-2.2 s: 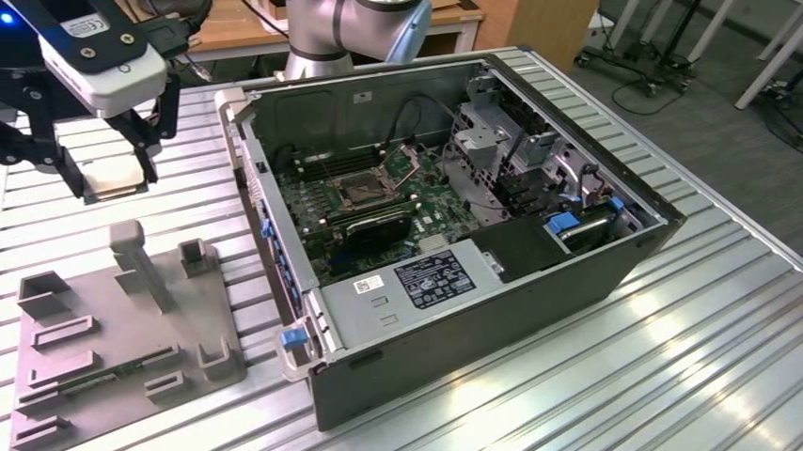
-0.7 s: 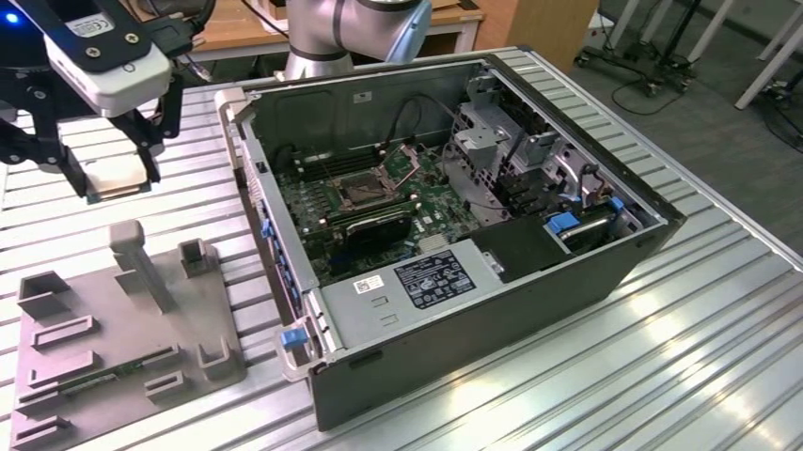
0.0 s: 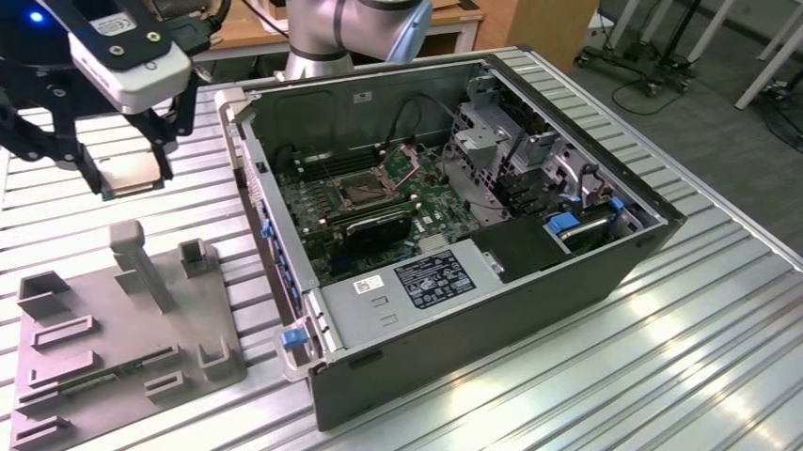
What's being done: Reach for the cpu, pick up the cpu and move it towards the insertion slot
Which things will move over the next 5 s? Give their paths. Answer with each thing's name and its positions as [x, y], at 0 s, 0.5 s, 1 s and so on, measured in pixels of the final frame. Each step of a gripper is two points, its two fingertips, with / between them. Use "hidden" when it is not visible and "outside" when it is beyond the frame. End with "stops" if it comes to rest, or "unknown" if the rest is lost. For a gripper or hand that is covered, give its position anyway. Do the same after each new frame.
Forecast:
square silver CPU: [130, 172] [146, 167] [154, 164] [157, 160] [167, 156] [184, 152] [199, 149] [211, 147] [221, 144] [231, 142] [240, 139]
gripper: [165, 173]/[106, 185] [180, 170]/[123, 182] [188, 166]/[132, 177] [189, 162]/[134, 173] [197, 158]/[144, 169] [212, 154]/[160, 165] [228, 151]/[177, 161] [240, 149]/[190, 159] [249, 147]/[200, 156] [256, 145]/[208, 155] [263, 143]/[216, 152]

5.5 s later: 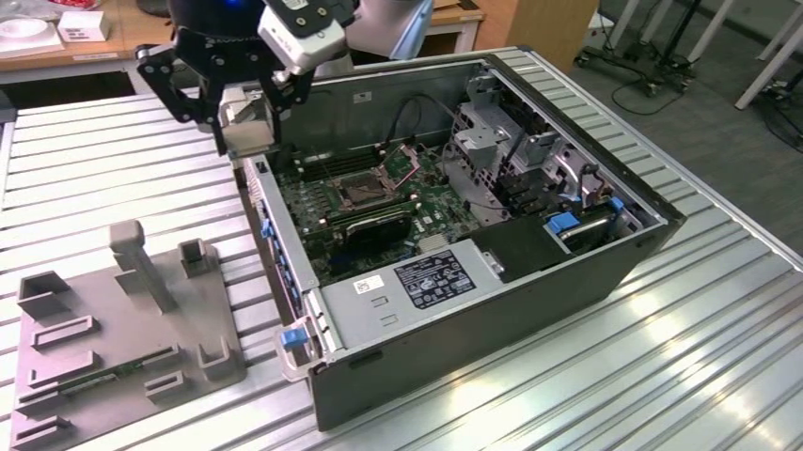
square silver CPU: [250, 137] [261, 131] [271, 127] [279, 122] [286, 117] [289, 112] [299, 108] [312, 104] [326, 99] [336, 95] [344, 91]
gripper: [273, 140]/[227, 149] [284, 135]/[240, 144] [293, 131]/[250, 139] [301, 126]/[258, 134] [307, 122]/[266, 129] [310, 117]/[269, 124] [316, 112]/[276, 119] [330, 108]/[292, 115] [344, 105]/[307, 111] [353, 100]/[317, 106] [358, 95]/[323, 101]

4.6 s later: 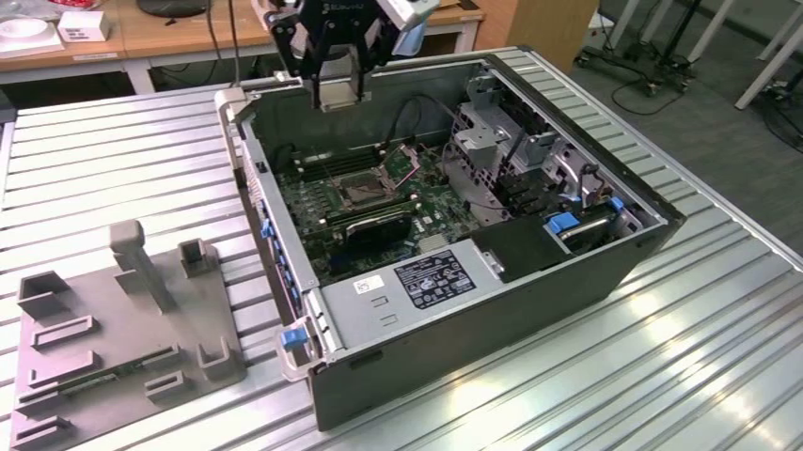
square silver CPU: [338, 94] [345, 90] [353, 87] [360, 86] [365, 84] stops
gripper: [353, 99]/[318, 105] [360, 95]/[325, 100] [367, 92]/[333, 97] [374, 90]/[341, 95] [379, 88]/[347, 93] stops

